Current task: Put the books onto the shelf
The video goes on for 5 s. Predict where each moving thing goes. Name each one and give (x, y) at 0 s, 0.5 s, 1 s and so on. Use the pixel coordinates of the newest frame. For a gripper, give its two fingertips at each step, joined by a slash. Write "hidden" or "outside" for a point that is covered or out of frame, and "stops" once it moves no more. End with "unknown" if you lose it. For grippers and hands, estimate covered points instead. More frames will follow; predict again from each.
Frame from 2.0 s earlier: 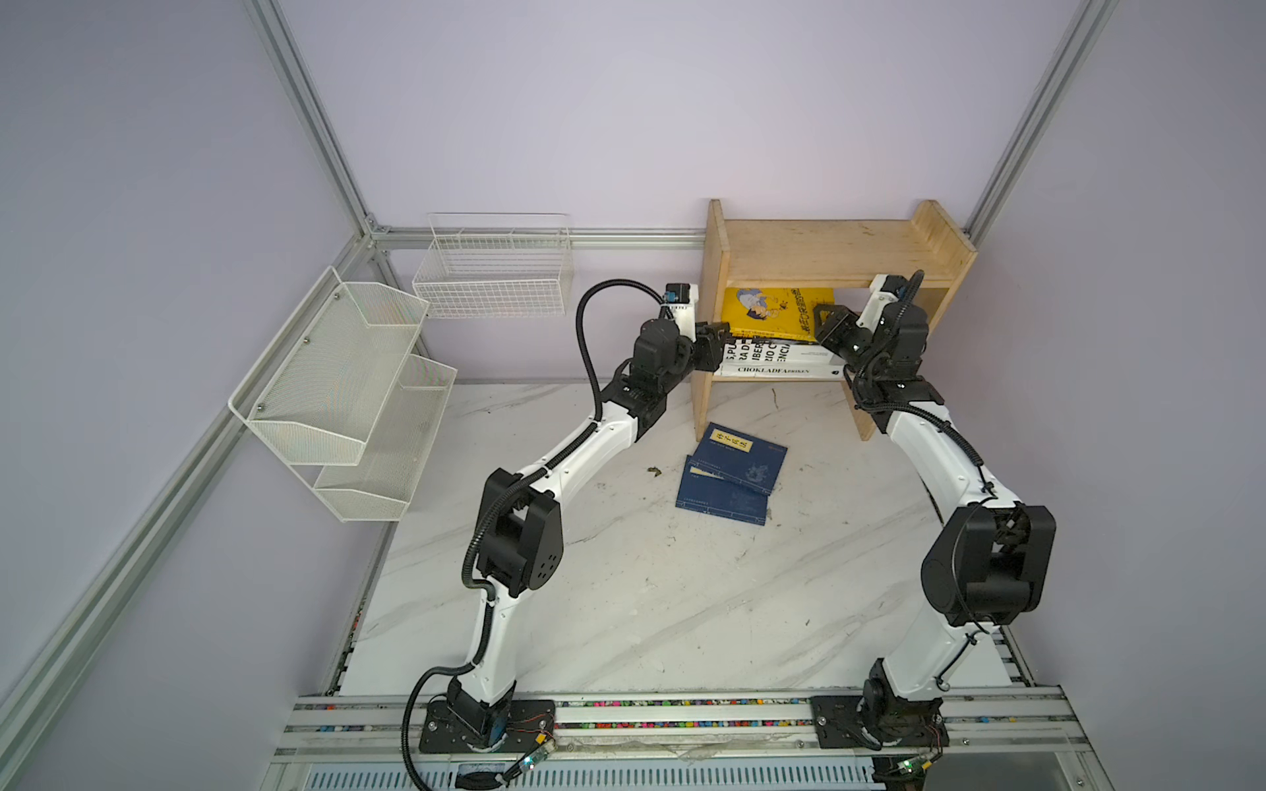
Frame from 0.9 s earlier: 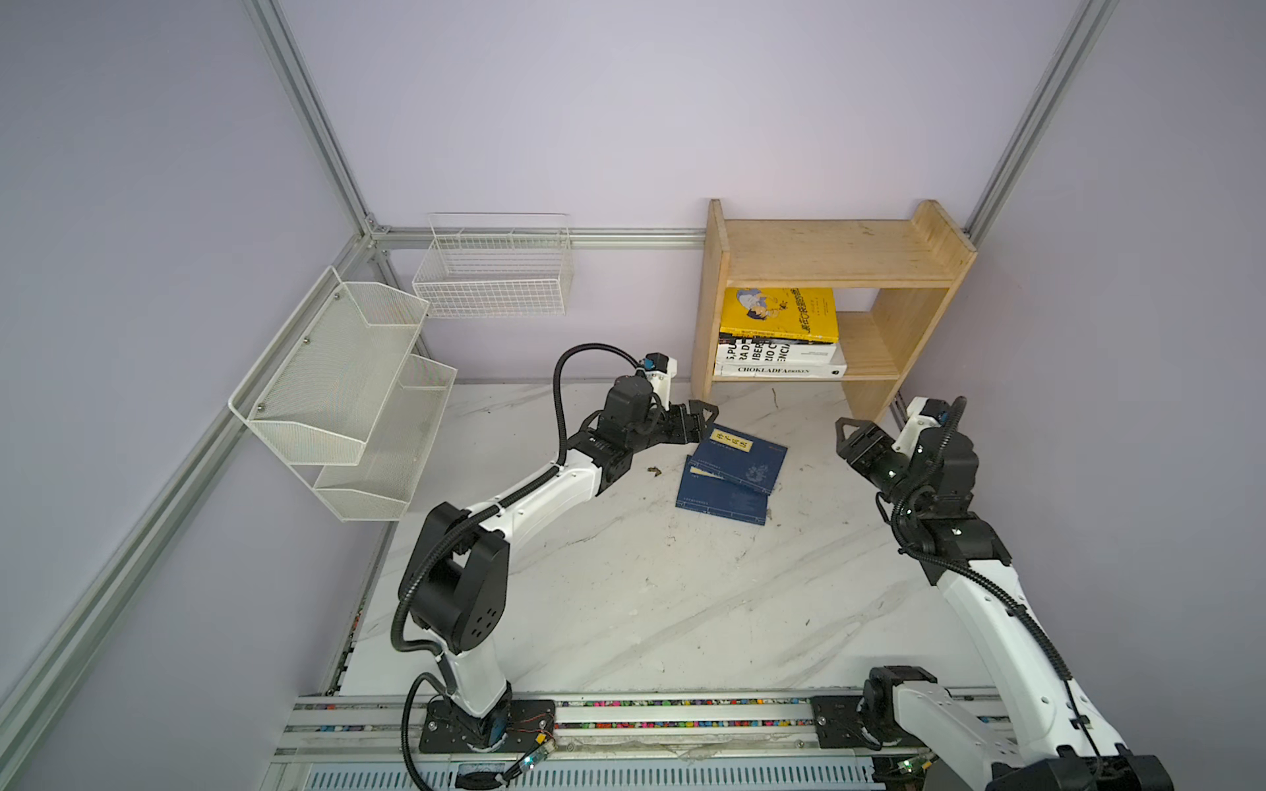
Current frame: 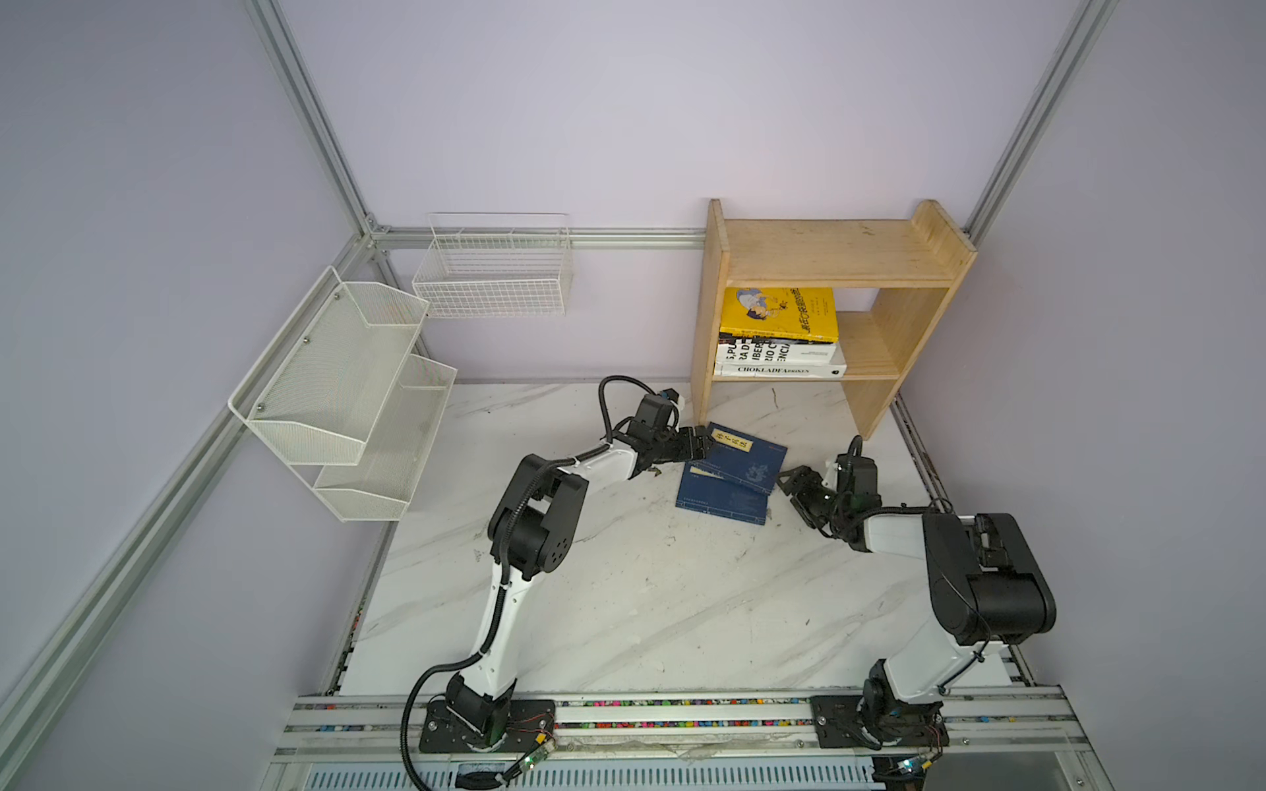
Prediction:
blue book with long yellow label: (740, 457) (740, 457) (745, 444) (754, 437) (748, 450) (742, 448) (739, 426) (738, 385) (747, 337) (754, 334) (766, 330)
blue book with short yellow label: (724, 490) (724, 490) (727, 484) (751, 491) (746, 509) (747, 507) (756, 506) stops
robot's left gripper: (684, 449)/(716, 444) (695, 450)/(724, 443) (696, 449)/(725, 441) (671, 398)/(702, 387) (679, 434)/(708, 421) (708, 442)/(719, 432) (708, 417)/(709, 416) (695, 376)/(696, 374) (703, 315)/(703, 314) (710, 322)/(711, 320) (722, 319)/(723, 318)
robot's right gripper: (776, 477)/(791, 499) (761, 461)/(772, 479) (764, 457)/(766, 461) (787, 446)/(790, 450) (778, 459)/(781, 463) (774, 459)/(776, 463) (775, 434)/(783, 448) (815, 391)/(825, 406) (824, 379)/(823, 394) (813, 369)/(811, 383) (809, 352)/(808, 357)

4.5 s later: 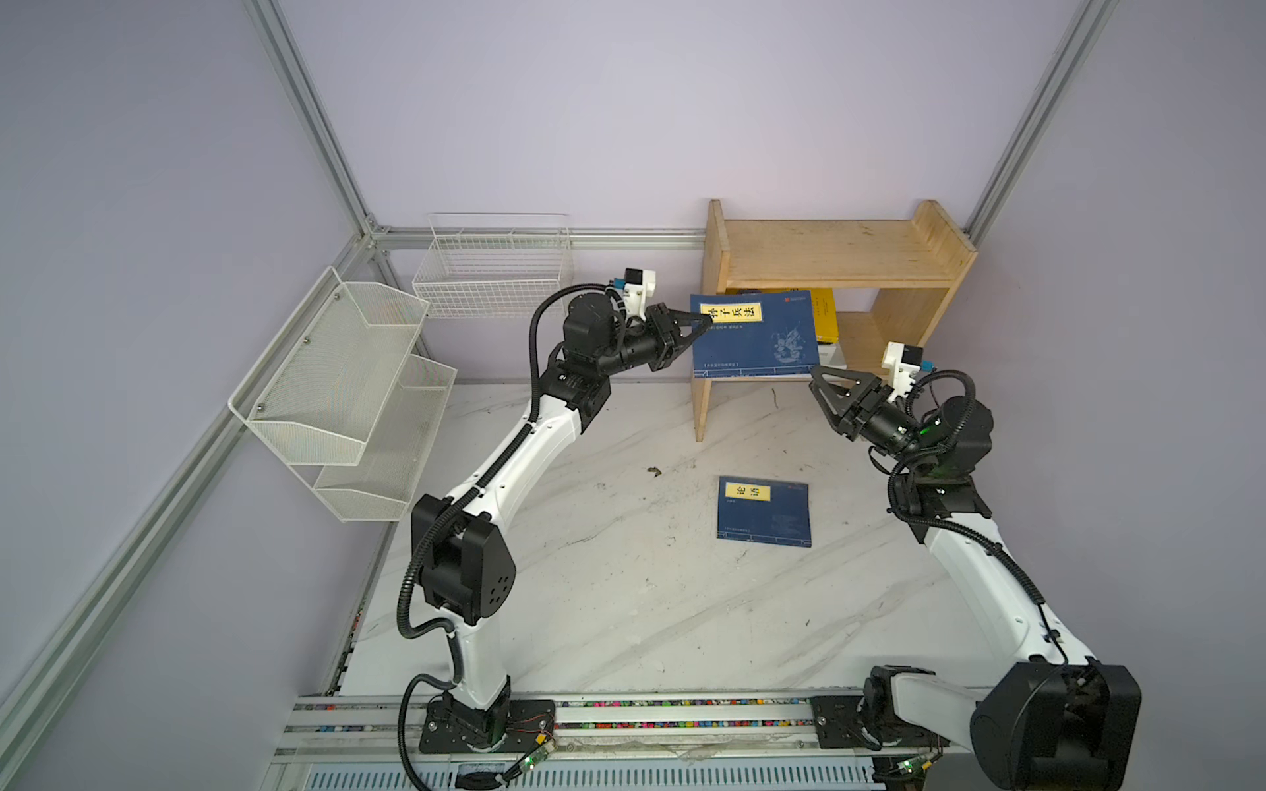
blue book with long yellow label: (754, 334) (766, 332) (772, 299) (809, 245) (793, 249) stops
robot's left gripper: (710, 322)/(711, 320) (722, 320)/(722, 318) (722, 288)/(726, 279) (676, 257)/(683, 244) (678, 269)/(686, 256) (680, 277)/(688, 263) (675, 276)/(682, 262) (692, 305)/(711, 298) stops
robot's right gripper: (814, 369)/(812, 383) (810, 353)/(808, 359) (819, 319)/(818, 321) (852, 264)/(851, 267) (840, 261)/(840, 264) (820, 255)/(821, 263) (829, 248)/(839, 264) (839, 278)/(859, 286) (835, 286)/(851, 286) (819, 282)/(832, 281) (811, 283)/(819, 283)

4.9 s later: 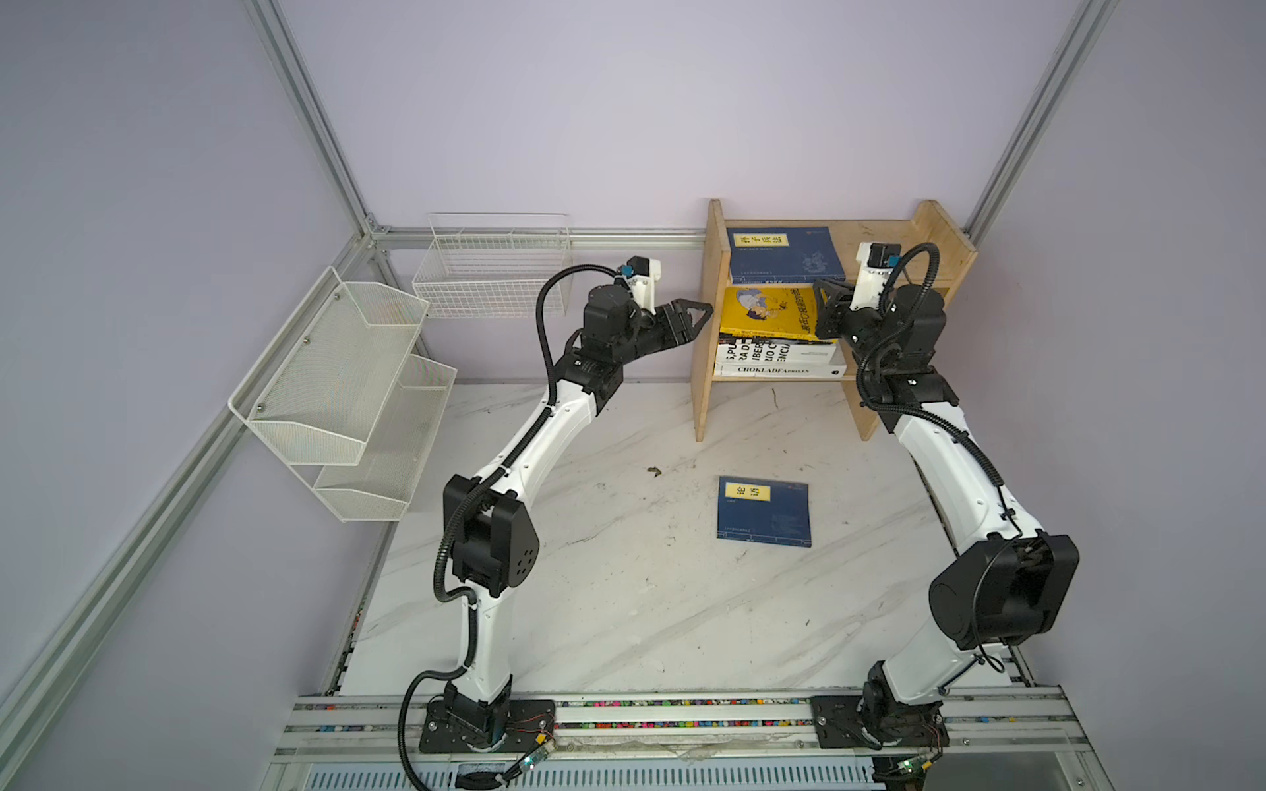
robot's left gripper: (692, 315)/(711, 308) (692, 314)/(710, 305) (692, 311)/(710, 303) (689, 311)/(708, 302) (680, 326)/(701, 315) (682, 441)/(711, 427) (695, 498)/(723, 480) (710, 519)/(737, 501) (722, 503)/(736, 496) (735, 486)/(736, 485) (732, 489)/(733, 489)
robot's right gripper: (814, 283)/(822, 282) (788, 290)/(796, 289) (754, 283)/(763, 282) (745, 285)/(754, 284) (751, 306)/(772, 304) (814, 410)/(848, 423) (794, 500)/(821, 517) (785, 527)/(807, 541) (787, 518)/(805, 528) (784, 508)/(801, 518) (786, 504)/(808, 521)

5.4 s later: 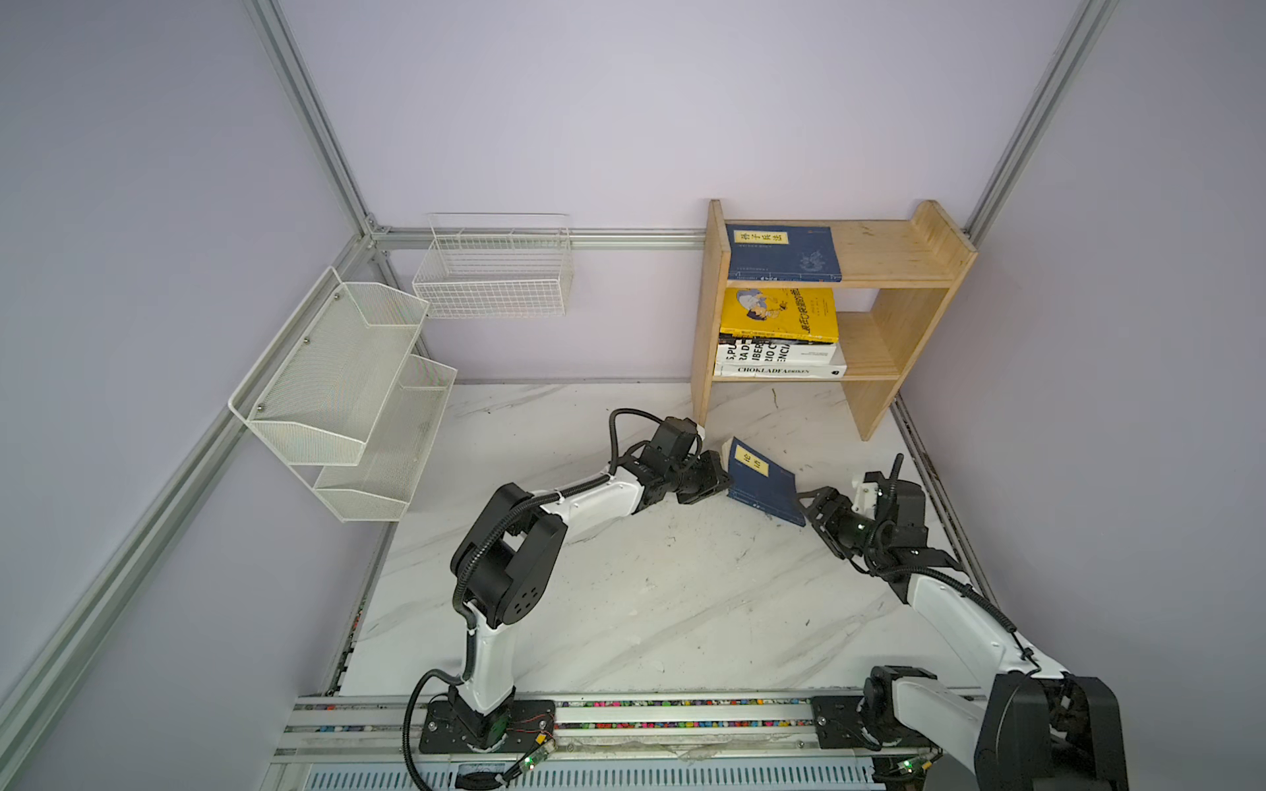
blue book with short yellow label: (764, 483) (770, 458) (778, 438) (792, 399) (802, 354) (805, 327) (808, 311) (800, 309) (786, 307) (801, 275) (824, 240)
robot's left gripper: (730, 481)/(732, 481) (733, 466)/(734, 465) (743, 443)/(744, 442) (731, 443)/(746, 432) (717, 371)/(747, 354) (731, 374)/(760, 357) (766, 332)/(774, 324) (766, 324)/(768, 323) (742, 316)/(743, 314) (740, 313)/(746, 307) (675, 268)/(692, 251)
robot's right gripper: (795, 497)/(813, 522) (801, 497)/(801, 527) (803, 450)/(799, 474) (808, 423)/(807, 427) (837, 343)/(836, 346) (838, 319)/(837, 323) (842, 311)/(841, 314) (836, 309)/(833, 325) (840, 312)/(837, 322) (841, 312)/(840, 315) (877, 253)/(876, 257)

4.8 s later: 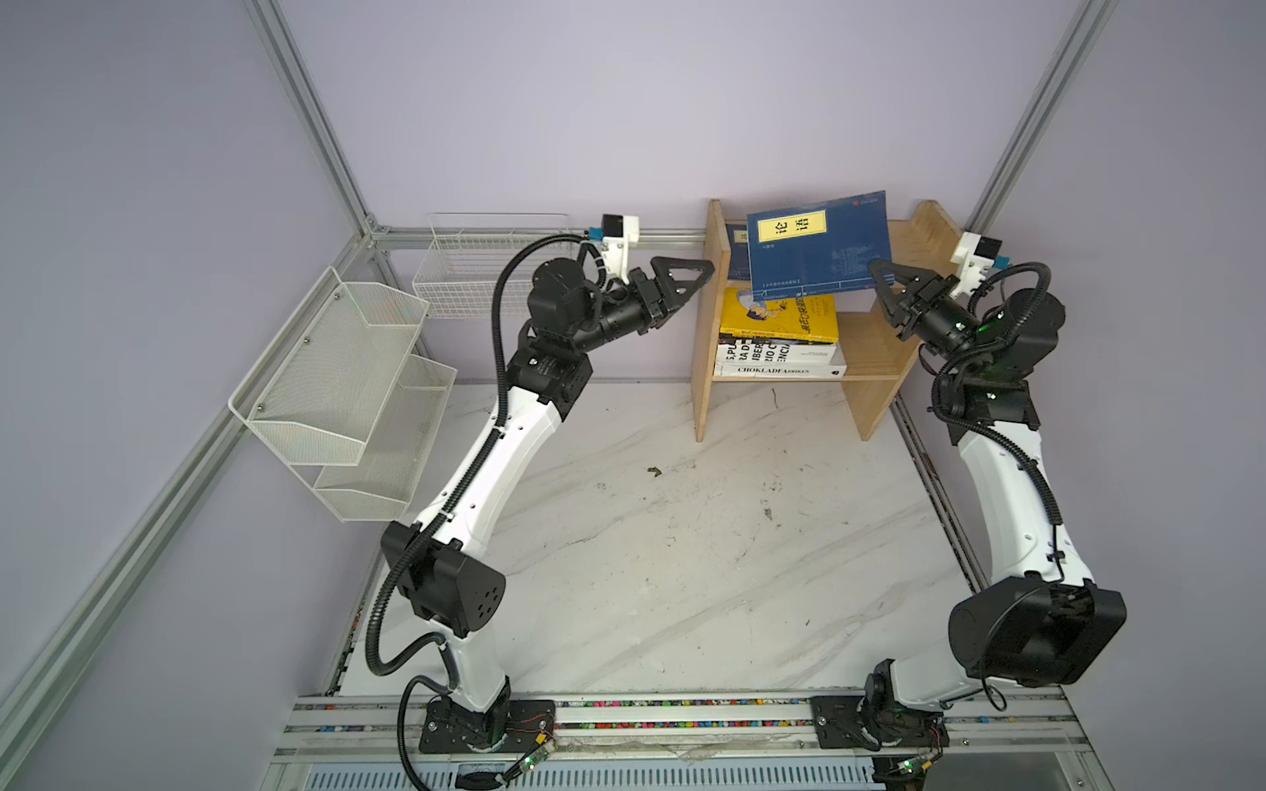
blue book with short yellow label: (819, 247) (833, 225) (795, 226) (786, 228) (787, 231) (783, 237) stops
robot's left gripper: (697, 284)/(713, 267) (669, 272)/(688, 256) (663, 282)/(682, 264) (657, 286)/(673, 266) (659, 284)/(674, 263) (664, 304)/(686, 279) (691, 302)/(721, 282) (680, 292)/(710, 272) (665, 293)/(695, 272) (663, 299)/(692, 278) (644, 313)/(675, 293)
robot's right gripper: (873, 264)/(872, 267) (880, 240)/(880, 244) (835, 240)/(835, 244) (829, 237)/(829, 241) (833, 239)/(833, 243) (826, 251)/(826, 255) (827, 246)/(831, 255) (816, 233)/(845, 262) (825, 235)/(862, 259) (797, 238)/(835, 257) (816, 245)/(863, 261)

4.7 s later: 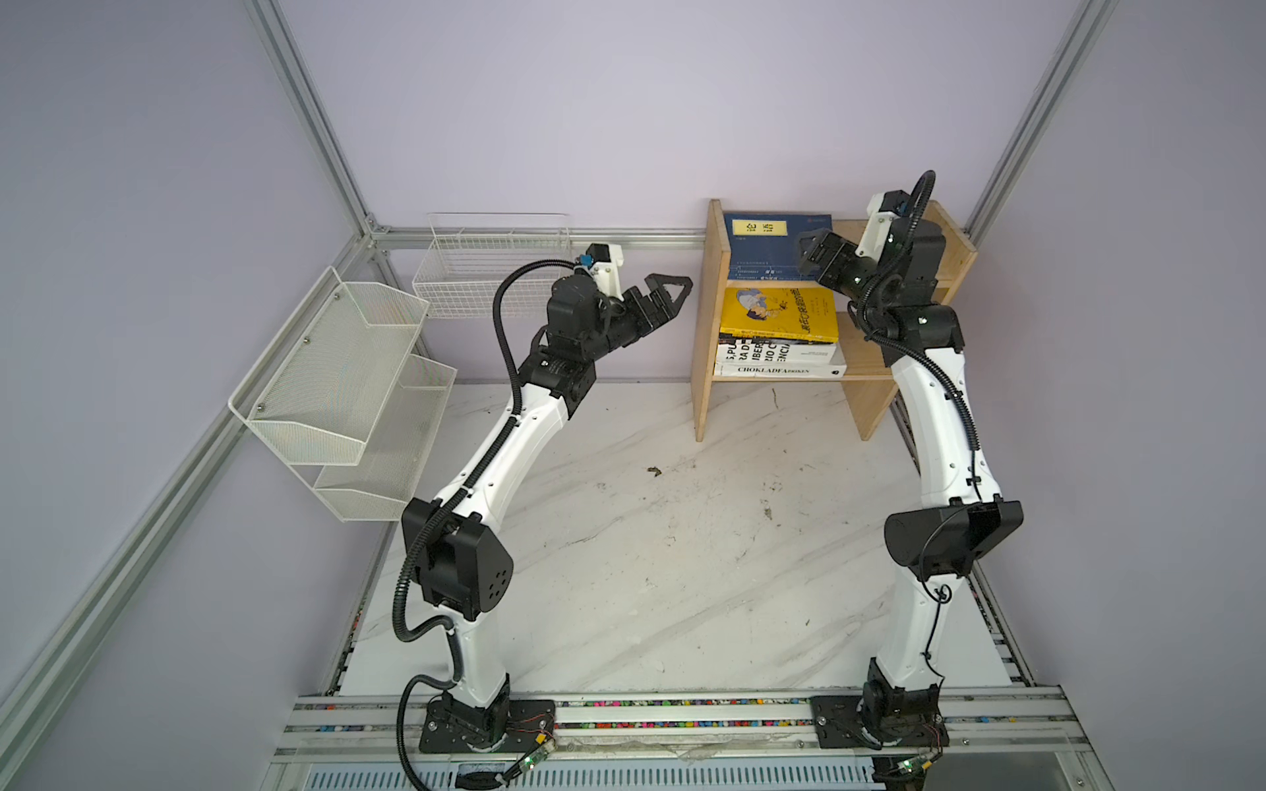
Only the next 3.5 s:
robot's left gripper: (660, 304)/(689, 282) (617, 331)/(652, 315) (509, 453)/(562, 447) (466, 499)/(516, 487) stops
robot's right gripper: (796, 238)/(836, 256) (852, 254)/(906, 270) (841, 413)/(888, 435) (837, 445)/(878, 470) (840, 443)/(885, 465) (823, 442)/(869, 455) (812, 464)/(857, 472) (813, 452)/(859, 462)

